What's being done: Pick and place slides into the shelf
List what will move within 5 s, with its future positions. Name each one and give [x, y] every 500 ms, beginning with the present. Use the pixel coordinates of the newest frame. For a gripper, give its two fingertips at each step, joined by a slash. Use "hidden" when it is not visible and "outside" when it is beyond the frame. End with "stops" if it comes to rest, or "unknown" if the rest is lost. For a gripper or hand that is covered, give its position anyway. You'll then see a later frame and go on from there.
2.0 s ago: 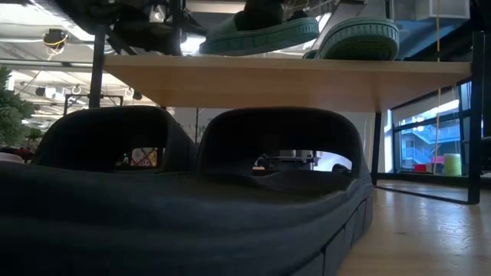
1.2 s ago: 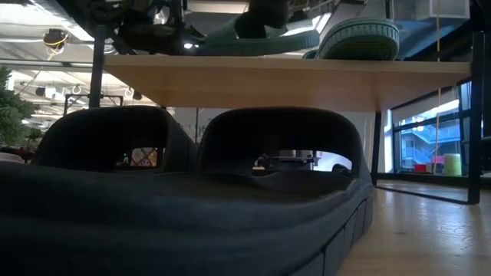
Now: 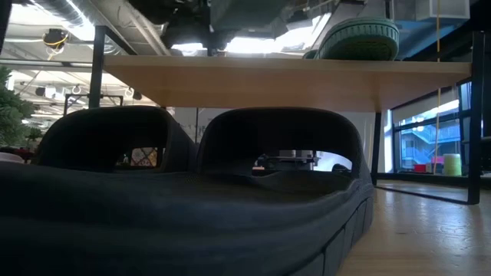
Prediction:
green slide sandal: [247, 2] [272, 8] [281, 20] [283, 31] [285, 43] [284, 51] [284, 51] [286, 50] [288, 48] [288, 48] [276, 47]
green slide sandal: [355, 41] [355, 41] [355, 41] [359, 42] [363, 44] [361, 51] [361, 51] [361, 51] [361, 51] [361, 51] [351, 51]
robot's left gripper: [241, 25]/[241, 21] [263, 36]/[263, 33] [266, 50]/[266, 46] [265, 67]/[265, 63] [265, 79]/[266, 73] [262, 84]/[264, 77] [262, 87]/[265, 77] [263, 91]/[268, 72] [253, 102]/[260, 85] [265, 38]/[265, 17] [252, 54]/[258, 38]
robot's right gripper: outside [383, 36]/[383, 36] [387, 39]/[387, 39] [387, 39]/[387, 39] [387, 39]/[387, 39] [388, 39]/[388, 40] [388, 39]/[388, 40] [388, 39]/[388, 40] [389, 40]/[389, 40] [388, 39]/[388, 40] [380, 34]/[380, 35]

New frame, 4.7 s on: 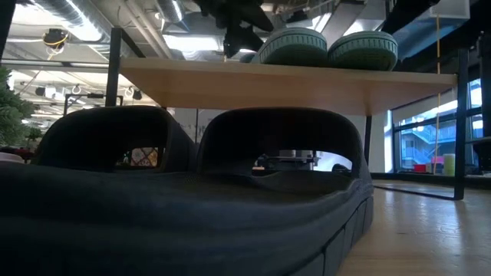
green slide sandal: [287, 48] [267, 46] stops
green slide sandal: [361, 51] [342, 50] [341, 50] [341, 50] [341, 50] [341, 50] [343, 50] stops
wooden shelf with black metal frame: [286, 107] [268, 106] [267, 106] [267, 106] [267, 106] [267, 106] [270, 106] stops
robot's left gripper: [270, 48]/[272, 28] [242, 53]/[248, 37] [224, 52]/[229, 42] [203, 69]/[209, 68] [204, 85]/[211, 86] [203, 88]/[211, 89] [210, 98]/[216, 101] [218, 97]/[226, 99] [224, 96]/[231, 97] [220, 49]/[226, 47] outside
robot's right gripper: [380, 34]/[380, 35] [381, 34]/[380, 35] [381, 34]/[380, 35] [381, 34]/[380, 35] [381, 34]/[380, 35] [381, 34]/[380, 35] [381, 34]/[380, 35] [381, 34]/[380, 35] [381, 34]/[380, 35] [381, 35]/[380, 36] [385, 53]/[384, 52]

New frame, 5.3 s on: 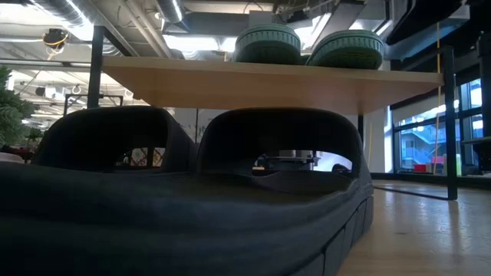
black slide sandal: [96, 178] [96, 178] [96, 178] [96, 178] [96, 178] [96, 178] [98, 178] [99, 176] [95, 155] [87, 127] [86, 132]
robot's left gripper: outside outside outside [184, 50]/[139, 57] [173, 96]/[142, 118] [173, 136]/[143, 169] [179, 135]/[149, 168] [177, 136]/[152, 164] [179, 146]/[178, 147] [189, 140]/[189, 140] [186, 142]/[186, 143]
robot's right gripper: [391, 38]/[389, 38] outside/[404, 0] outside outside outside stops

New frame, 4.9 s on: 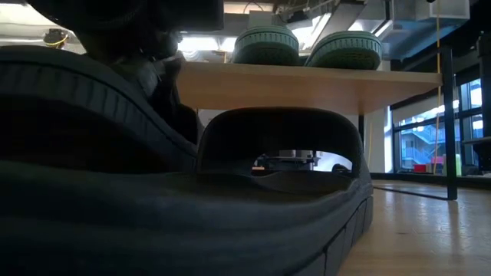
green slide sandal: [265, 46] [264, 48] [264, 48] [264, 48] [264, 48] [264, 48] [264, 48] [264, 48] [264, 48] [264, 48] [265, 57]
black slide sandal: [86, 129] [86, 147] [86, 153] [87, 155] [87, 155] [87, 155] [118, 164] [142, 170] [145, 170] [147, 170] [160, 168]
black slide sandal: [196, 205] [196, 205] [196, 205] [196, 205] [196, 205] [196, 205] [203, 205] [214, 203] [219, 202] stops
robot's left gripper: [186, 141]/[186, 141] [185, 146]/[184, 152] [181, 147]/[178, 162] [178, 104]/[172, 117] [100, 63]/[55, 43] outside [51, 191]/outside [184, 192]/[168, 202] [167, 190]/[155, 201] [153, 195]/[133, 207] [234, 168]/[240, 179]
robot's right gripper: outside outside outside outside outside outside outside outside/[416, 1] stops

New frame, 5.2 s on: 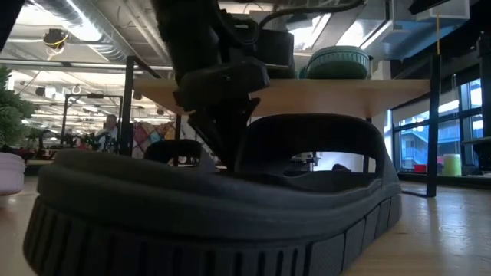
robot's left gripper: [238, 167]/[245, 177] [218, 174]/[219, 186] [115, 146]/[90, 158] [112, 168]/[82, 182] [110, 158]/[80, 160] [117, 178]/[95, 186] [145, 176]/[136, 183] [136, 176]/[123, 184] [152, 123]/[133, 118] [252, 28]/outside [265, 79]/[254, 83]

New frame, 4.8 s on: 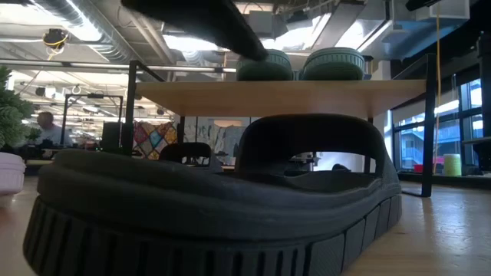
black slide sandal: [219, 202] [219, 202] [227, 199] [234, 163] [228, 139] [221, 140] [223, 153] [226, 167] [226, 172] stops
robot's left gripper: [265, 56]/[256, 53] [279, 104]/[272, 116] [282, 123]/[280, 140] [285, 136]/[285, 136] [257, 120]/[257, 120] [232, 124]/[232, 124] [233, 142]/[235, 144] [231, 146]/[234, 149] [227, 140]/[237, 149] [240, 109]/[243, 105] [337, 67]/[345, 54]

